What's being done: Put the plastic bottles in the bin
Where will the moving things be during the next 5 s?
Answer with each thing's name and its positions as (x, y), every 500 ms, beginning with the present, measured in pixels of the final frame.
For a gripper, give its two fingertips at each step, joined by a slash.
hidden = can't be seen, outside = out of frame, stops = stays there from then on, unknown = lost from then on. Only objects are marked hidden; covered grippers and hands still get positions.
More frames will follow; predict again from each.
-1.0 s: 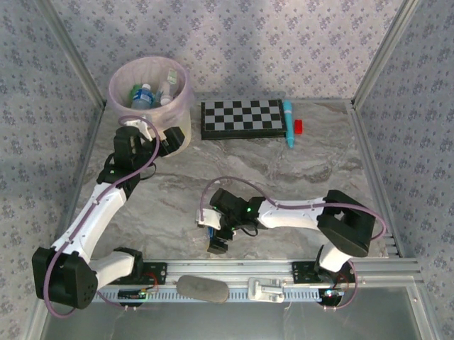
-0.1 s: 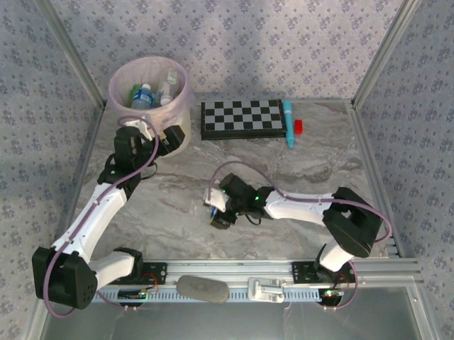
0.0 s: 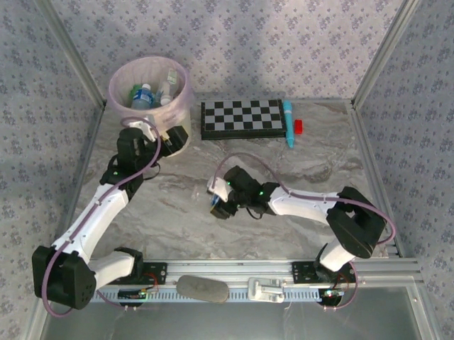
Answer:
clear plastic bottle with blue label: (210, 198) (217, 161) (218, 157) (218, 158) (204, 128) (186, 110) (165, 100) (144, 90) (135, 89) (133, 92) (137, 92)
robot's left gripper: (167, 140)/(185, 130) (193, 149)/(209, 140) (202, 152)/(216, 143) (208, 150)/(217, 144) (199, 129)/(210, 125) (152, 68)/(166, 64) (102, 72)/(115, 63) (117, 75)/(129, 65) (116, 78)/(135, 64) (105, 70)/(127, 56) (108, 75)/(129, 60)
robot's right gripper: (212, 209)/(219, 196) (213, 172)/(224, 165) (211, 169)/(221, 162) (211, 171)/(222, 164) (209, 170)/(227, 157) (216, 171)/(235, 158) (218, 172)/(238, 159) (221, 171)/(241, 158) (223, 170)/(244, 157) (226, 169)/(247, 156) (226, 168)/(247, 155)

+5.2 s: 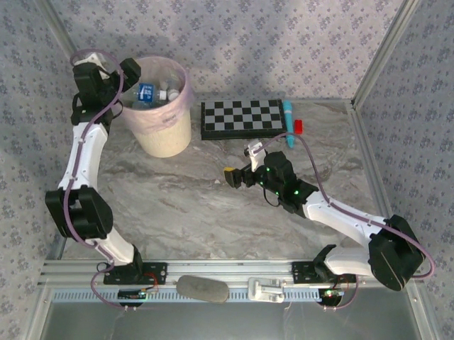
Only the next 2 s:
robot's left gripper: (115, 79)/(133, 64) (121, 75)/(140, 61) (108, 99)/(131, 87) (131, 158)/(156, 151) (124, 169)/(150, 166)
robot's right gripper: (227, 168)/(248, 155) (230, 168)/(252, 155) (266, 161)/(290, 156) (308, 166)/(334, 170) (309, 165)/(334, 168)

